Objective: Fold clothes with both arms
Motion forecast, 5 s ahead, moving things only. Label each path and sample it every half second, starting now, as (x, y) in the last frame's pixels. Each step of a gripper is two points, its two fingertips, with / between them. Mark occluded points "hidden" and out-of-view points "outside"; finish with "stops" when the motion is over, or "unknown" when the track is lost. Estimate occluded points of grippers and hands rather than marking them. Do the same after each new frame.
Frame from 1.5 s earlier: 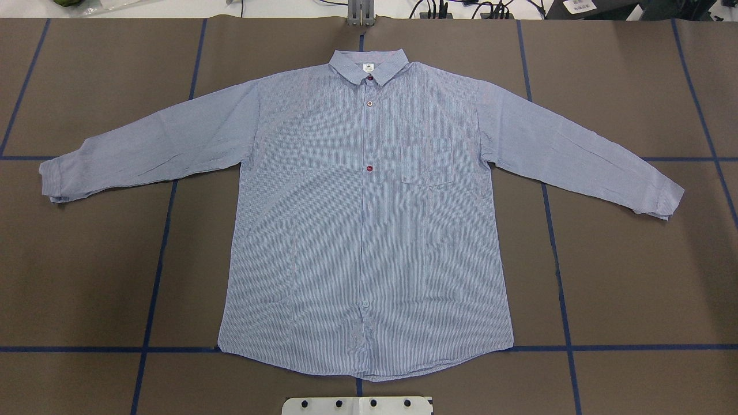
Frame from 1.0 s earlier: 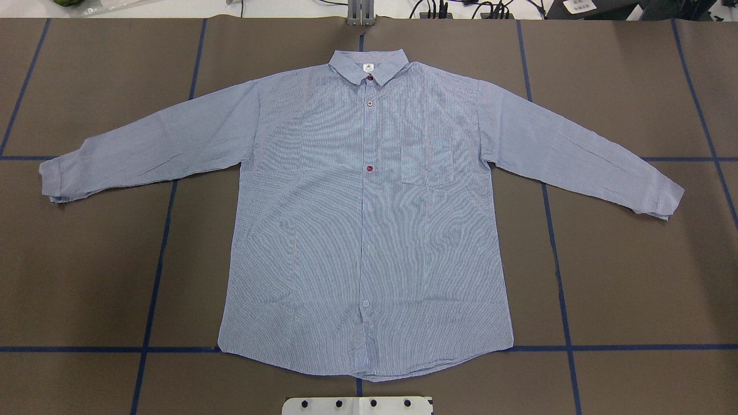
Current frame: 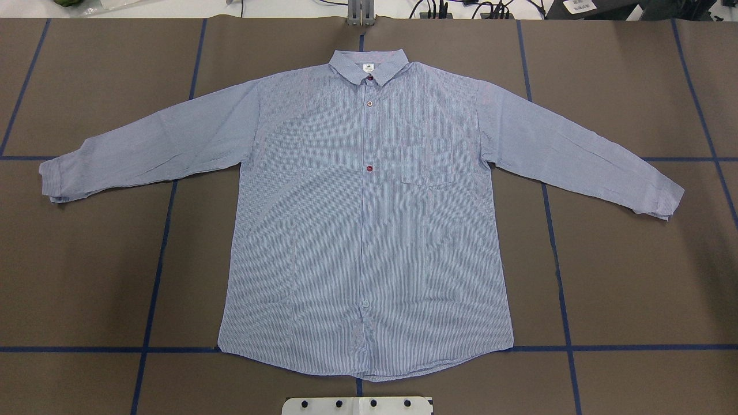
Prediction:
robot's right gripper: outside (710, 175)/outside (668, 202)/(706, 204) (662, 213)/(697, 214) (662, 215)/(690, 216) (659, 216)/(681, 216) (659, 217)/(675, 217) (665, 214)/(668, 214) (665, 197)/(665, 197) (618, 158)/(619, 158) (512, 101)/(513, 102)

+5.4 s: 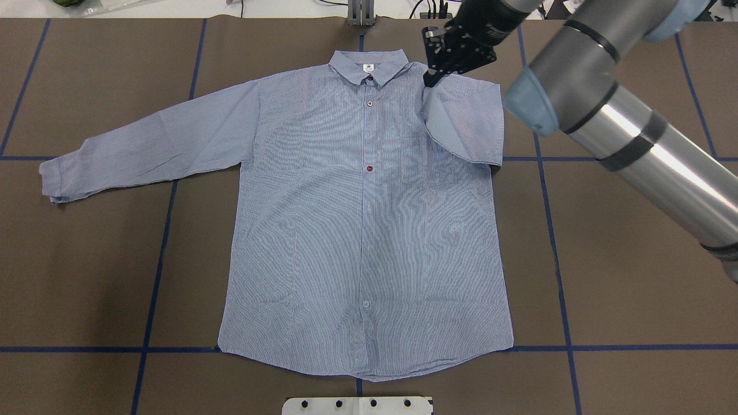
robot's left gripper: outside outside outside outside outside outside outside outside outside/(34, 148) (32, 178)/(65, 168) (35, 182)/(61, 175)
robot's right gripper: (425, 83)/(426, 84) (351, 85)/(351, 85) (330, 111)/(331, 111) (301, 119)/(301, 119) (302, 128)/(303, 128) (291, 132)/(292, 131) (257, 134)/(294, 130) (279, 136)/(327, 132) (394, 132)/(442, 126) (481, 125)/(530, 116) (486, 125)/(535, 116)

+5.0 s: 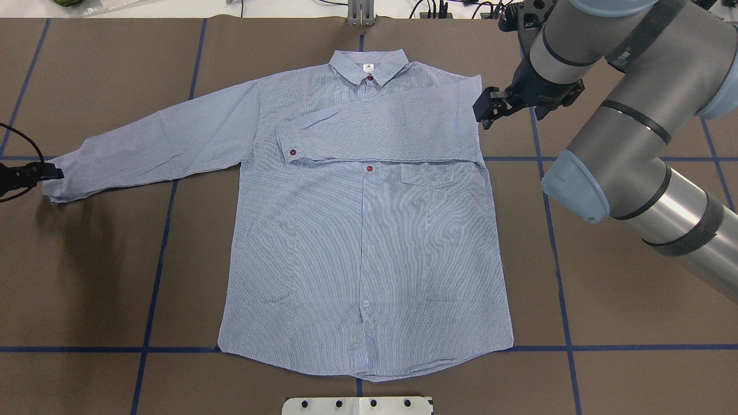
blue striped shirt: (343, 213) (343, 213) (343, 213) (344, 213) (347, 214) (352, 216) (357, 218) (361, 220) (364, 222) stops
robot's left gripper: (34, 182)/(62, 174) (46, 180)/(52, 179) (50, 178)/(50, 178) (68, 167)/(68, 167) (108, 126)/(108, 126) (158, 81)/(158, 81) (230, 46)/(231, 46) (309, 13)/(309, 13) (337, 16)/(337, 16) (349, 24)/(349, 24) (361, 37)/(361, 37)
robot's right gripper: (486, 125)/(535, 116) (484, 126)/(533, 117) (484, 128)/(532, 119) (495, 130)/(544, 121) (529, 137)/(579, 128) (585, 145)/(635, 135) (635, 144)/(686, 131) (651, 143)/(702, 131) stops

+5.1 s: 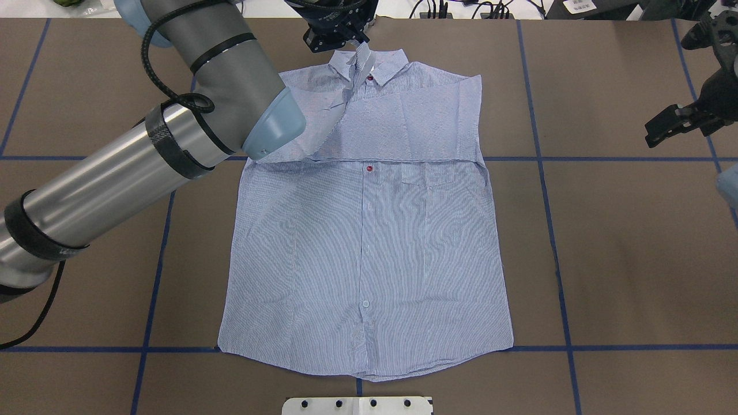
robot's left gripper: (362, 39)/(362, 39) (366, 51)/(366, 51) (384, 69)/(385, 69) (414, 104)/(414, 104) (439, 121)/(439, 120) (458, 125)/(496, 105) (427, 142)/(471, 118) (360, 170)/(406, 149) (274, 190)/(322, 177) (225, 203)/(273, 194) (223, 204)/(271, 195)
robot's right gripper: (651, 143)/(702, 132) (650, 141)/(700, 130) (648, 141)/(699, 130) (648, 142)/(699, 131) (649, 143)/(699, 133) (648, 143)/(698, 133) (629, 145)/(677, 137) (563, 171)/(609, 168) (509, 228)/(557, 229) (483, 291)/(531, 291) (488, 321)/(533, 320)

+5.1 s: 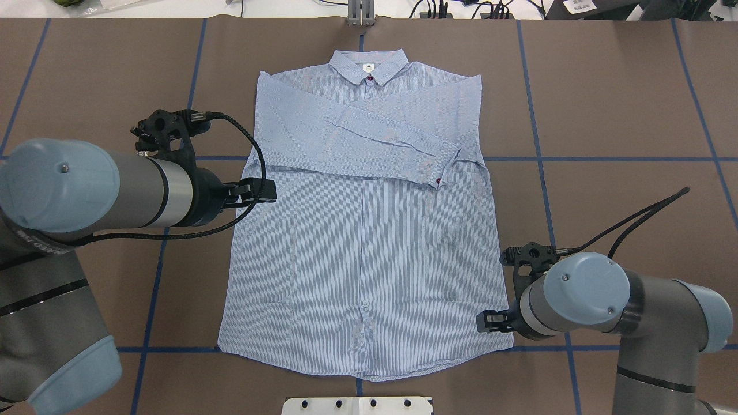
robot's left gripper: (223, 204)/(271, 195) (223, 205)/(271, 196) (223, 205)/(272, 196) (224, 205)/(272, 196) (225, 204)/(273, 195) (224, 202)/(272, 193) (213, 211)/(260, 202) (196, 267)/(242, 261) (209, 326)/(253, 316) (214, 345)/(256, 334) (209, 344)/(250, 333)
robot's right gripper: (489, 326)/(533, 324) (493, 344)/(529, 341) (498, 347)/(521, 346) (500, 348)/(520, 347) (503, 349)/(521, 348) (509, 353)/(509, 353) (500, 340)/(500, 340) (490, 304)/(490, 304) (486, 296)/(487, 296) stops

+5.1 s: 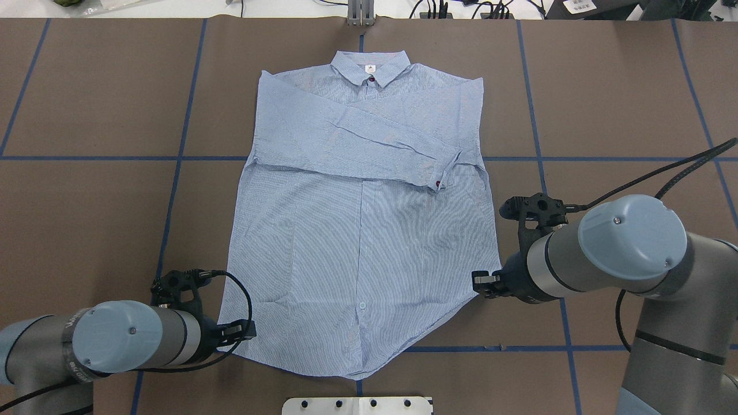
blue striped shirt: (360, 219) (359, 219) (359, 218) (359, 218) (359, 217) (359, 217) (358, 217) (357, 218) (356, 222) (351, 231) (348, 240)
robot's left gripper: (209, 343)/(249, 333) (213, 342)/(244, 335) (217, 339)/(239, 333) (214, 335)/(237, 329) (216, 335)/(235, 330) (219, 336)/(232, 333) (224, 333)/(227, 333) (223, 332)/(223, 332) (219, 333)/(220, 332) (203, 337)/(204, 337) (194, 351)/(195, 351)
robot's right gripper: (487, 292)/(488, 292) (486, 290)/(486, 290) (485, 287)/(485, 287) (485, 286)/(486, 286) (487, 284)/(487, 284) (488, 284)/(488, 284) (488, 284)/(488, 284) (487, 286)/(488, 286) (489, 290)/(490, 290) (496, 299)/(497, 299) (499, 319)/(499, 319)

